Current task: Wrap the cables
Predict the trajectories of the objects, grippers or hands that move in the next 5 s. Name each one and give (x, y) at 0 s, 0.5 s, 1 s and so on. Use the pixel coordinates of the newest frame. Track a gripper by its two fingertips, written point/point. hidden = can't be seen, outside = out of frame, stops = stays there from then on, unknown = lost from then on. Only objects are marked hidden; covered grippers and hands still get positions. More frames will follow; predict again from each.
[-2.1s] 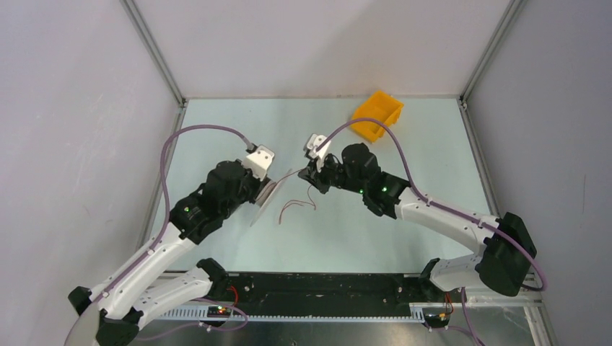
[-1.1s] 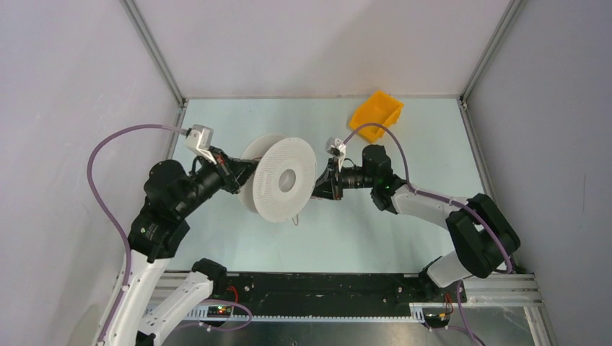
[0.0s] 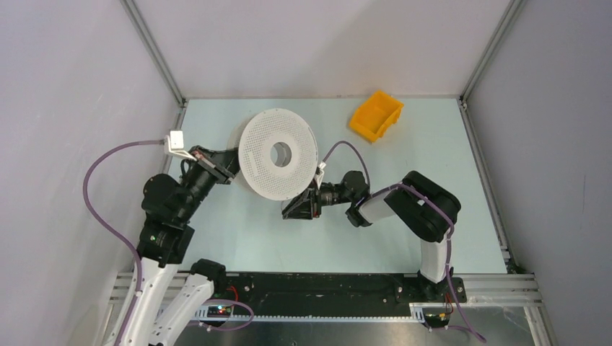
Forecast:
white spool: (275, 156) (243, 137) (238, 149) (252, 179) (257, 200) (262, 201) (267, 192) (270, 183) (270, 174) (270, 168) (268, 165)
thin red cable: (283, 184) (283, 193) (267, 203) (275, 212) (286, 210) (294, 205) (298, 200) (294, 193) hidden hidden hidden
robot's left gripper: (248, 146)/(248, 146) (218, 140)/(218, 140) (218, 148)/(218, 148) (243, 173)/(243, 173) (248, 187)/(248, 187) (251, 185)/(251, 185) (251, 178)/(251, 178) (250, 169)/(250, 169) (243, 162)/(243, 162) (245, 159)/(245, 159) (240, 157)/(240, 157)
robot's right gripper: (282, 214)/(282, 212) (281, 228)/(281, 228) (264, 228)/(264, 228) (269, 214)/(269, 214) (283, 200)/(283, 200) (302, 188)/(302, 188) (302, 193)/(302, 193) (294, 199)/(294, 198) (292, 201)/(293, 200) (290, 213)/(291, 210) (290, 208)/(291, 206)

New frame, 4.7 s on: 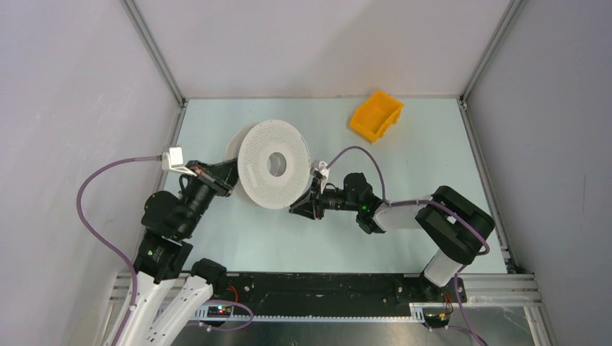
robot's left gripper: (243, 157)/(243, 157) (239, 159)/(239, 159) (237, 159)/(237, 159) stops
robot's right gripper: (289, 209)/(290, 206) (286, 210)/(289, 204) (289, 205)/(291, 202) (292, 201)/(295, 196) (299, 193)/(299, 193) (305, 188)/(305, 188) (304, 203)/(303, 202) (305, 197)/(307, 194) (303, 205)/(308, 198) (308, 196)/(310, 193) (309, 199)/(309, 199)

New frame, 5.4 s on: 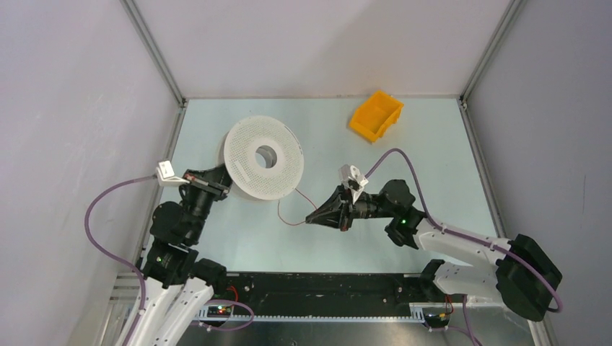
thin red cable: (295, 205) (288, 201) (278, 199) (274, 196) (269, 194) (264, 193) (264, 192) (264, 191) (264, 188) (268, 188) (273, 189)
robot's right gripper: (306, 218)/(306, 218) (296, 213)/(296, 213) (285, 196)/(285, 196) (281, 200)/(281, 200) (276, 195)/(276, 195) (273, 187)/(273, 187) (272, 188)/(272, 188) (272, 186)/(272, 186) (267, 181)/(267, 181) (273, 179)/(274, 178) (284, 176)/(284, 176)

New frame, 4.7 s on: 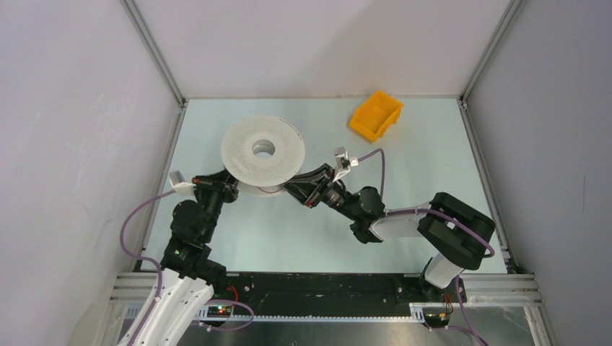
white spool: (263, 155) (263, 156) (262, 153) (256, 147) (254, 148) (255, 150) (257, 152) (259, 151) (265, 151) (276, 151) (290, 155)
thin red cable: (271, 189) (274, 188) (269, 187) hidden (256, 175) (255, 177) (258, 180) (262, 182) (268, 180) (279, 179) (298, 181)
robot's left gripper: (242, 162)/(242, 162) (243, 163)/(243, 163) (244, 160)/(244, 160) (239, 157)/(239, 157) (235, 158)/(235, 158) (236, 161)/(236, 161) (238, 162)/(238, 162) (239, 160)/(239, 160) (239, 158)/(239, 158) (255, 158)/(255, 158) (269, 158)/(269, 158)
robot's right gripper: (280, 180)/(281, 178) (285, 176)/(285, 176) (276, 173)/(276, 173) (268, 160)/(268, 160) (265, 158)/(265, 158) (265, 165)/(266, 164) (266, 170)/(272, 168) (272, 175)/(281, 171) (281, 188)/(290, 181) (314, 217)/(320, 210) (328, 214)/(336, 206)

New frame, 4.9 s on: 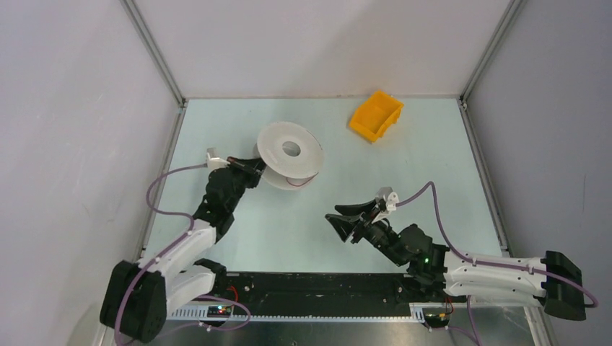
white spool: (289, 155) (301, 152) (306, 154) (308, 156) (308, 154) (309, 153) (308, 152) (308, 152) (309, 153) (315, 160) (316, 164)
thin red cable: (297, 181) (308, 180) (311, 186) (309, 191) (306, 188) hidden hidden hidden hidden (328, 188) (327, 189)
robot's left gripper: (268, 158)/(268, 158) (280, 154)/(280, 154) (284, 155)/(284, 155) (287, 155)/(287, 155) (288, 153)/(288, 153) (288, 154)/(288, 154) (288, 153)/(288, 153) (288, 153)/(288, 153) (289, 153)/(289, 153) (295, 161)/(295, 161) (300, 166)/(300, 166)
robot's right gripper: (327, 214)/(335, 206) (349, 187)/(358, 183) (336, 188)/(340, 183) (328, 180)/(329, 179) (322, 171)/(322, 171) (327, 156)/(327, 156) (330, 158)/(332, 157) (340, 161)/(344, 160) (342, 165)/(344, 164) (358, 164)/(362, 163) (357, 168)/(361, 167)

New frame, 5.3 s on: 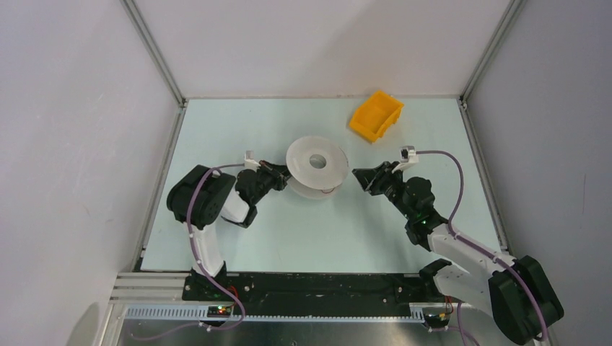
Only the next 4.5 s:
white spool: (317, 166) (314, 172) (309, 176) (302, 180) stops
thin red cable: (326, 189) (324, 194) (321, 197) (316, 200) (318, 201) stops
robot's left gripper: (298, 165)/(298, 165) (296, 169)/(297, 168) (291, 175)/(292, 172) (282, 182)/(284, 176) (271, 189)/(272, 183) (261, 186)/(262, 180) (267, 183)/(268, 178) (273, 182)/(274, 178) (276, 183)/(277, 179) (280, 184)/(281, 181)
robot's right gripper: (354, 169)/(359, 169) (355, 168)/(359, 167) (355, 167)/(359, 167) (354, 170)/(358, 170) (354, 173)/(357, 174) (349, 182)/(352, 183) (338, 182)/(340, 182) (330, 186)/(331, 187) stops

